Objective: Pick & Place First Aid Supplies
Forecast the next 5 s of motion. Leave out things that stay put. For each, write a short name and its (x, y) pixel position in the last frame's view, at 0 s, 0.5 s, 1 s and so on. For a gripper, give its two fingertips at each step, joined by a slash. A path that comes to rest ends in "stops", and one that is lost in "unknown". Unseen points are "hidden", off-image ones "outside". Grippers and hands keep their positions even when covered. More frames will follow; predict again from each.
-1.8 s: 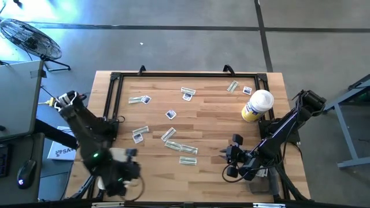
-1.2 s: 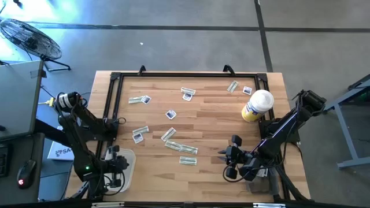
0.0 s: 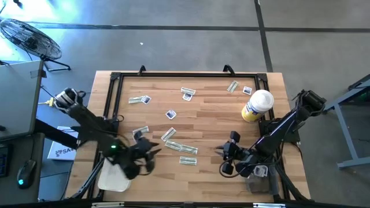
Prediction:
wrapped adhesive bandage: (173, 146) (173, 146) (173, 146) (174, 146) (175, 146) (175, 146) (175, 144) (140, 154) (132, 161) (130, 162) (128, 166)
robot's left gripper: (160, 144)/(162, 149) (168, 138)/(172, 141) (167, 139)/(170, 142) (166, 141)/(169, 143) (167, 142)/(170, 144) (169, 143)/(169, 143) (168, 140)/(168, 140) (137, 147)/(137, 147) (123, 157)/(123, 157) (122, 159)/(122, 159) (122, 160)/(122, 163)

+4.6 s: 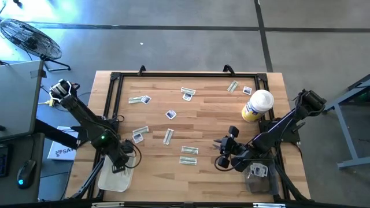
robot's left gripper: (122, 159)/(122, 159) (124, 162)/(124, 166) (155, 149)/(155, 154) (167, 141)/(169, 148) (168, 140)/(170, 146) (168, 140)/(169, 143) (170, 142)/(170, 142) (146, 142)/(146, 142) (120, 165)/(120, 165) (123, 167)/(123, 168) (130, 159)/(132, 166)

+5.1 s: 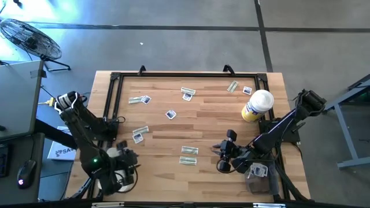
wrapped adhesive bandage: (190, 150) (190, 150) (190, 150) (191, 150) (190, 150) (184, 148) (147, 165) (123, 158) (121, 160) (121, 161) hidden
robot's left gripper: (139, 157)/(141, 165) (167, 150)/(168, 158) (183, 147)/(184, 154) (183, 147)/(184, 153) (183, 150)/(184, 150) (178, 151)/(178, 151) (140, 167)/(140, 167) (117, 165)/(117, 165) (118, 164)/(118, 164) (116, 164)/(117, 167) (142, 164)/(142, 170)

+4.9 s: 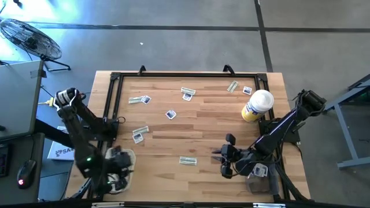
wrapped adhesive bandage: (188, 161) (188, 161) (188, 161) (188, 161) (189, 161) (188, 159) (172, 162) (133, 167) (120, 169) (123, 172) hidden
robot's left gripper: (133, 165)/(134, 171) (170, 158)/(170, 164) (183, 159)/(183, 164) (181, 153)/(182, 159) (181, 156)/(182, 161) (182, 156)/(182, 156) (169, 157)/(169, 157) (121, 163)/(121, 163) (115, 167)/(115, 167) (119, 162)/(120, 166) (130, 148)/(131, 155)

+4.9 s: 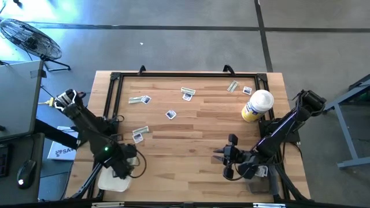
blue and white wipe packet: (138, 138) hidden hidden hidden (142, 139) hidden hidden hidden (159, 141) (164, 142) (167, 145)
robot's left gripper: (124, 152)/(124, 159) (139, 134)/(141, 140) (140, 135)/(142, 140) (144, 136)/(145, 141) (167, 146)/(167, 151) (138, 134)/(140, 139) (152, 138)/(154, 143) (156, 137)/(157, 142) (153, 135)/(155, 140) (170, 139)/(171, 144) (163, 123)/(166, 128)
robot's right gripper: (213, 156)/(213, 152) (213, 156)/(213, 152) (210, 159)/(210, 155) (206, 159)/(206, 156) (205, 159)/(205, 156) (205, 159)/(205, 155) (203, 161)/(203, 157) (192, 164)/(192, 160) (188, 162)/(188, 158) (178, 162)/(178, 159) (176, 158)/(176, 153)

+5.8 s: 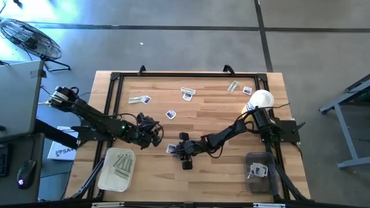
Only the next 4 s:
blue and white wipe packet: (172, 149) (174, 149) (176, 148) hidden hidden hidden (260, 170) stops
robot's left gripper: (160, 122)/(163, 127) (159, 122)/(163, 127) (159, 123)/(162, 127) (159, 123)/(162, 127) (159, 123)/(162, 128) (160, 125)/(163, 129) (164, 119)/(168, 123) (167, 110)/(171, 113) (173, 118)/(176, 121)
robot's right gripper: (175, 154)/(175, 150) (175, 151)/(175, 150) (187, 160)/(187, 160) (237, 167)/(237, 167) (259, 173)/(259, 173) (261, 173)/(262, 171) (222, 155)/(223, 152) (197, 157)/(197, 154) (194, 153)/(194, 150)

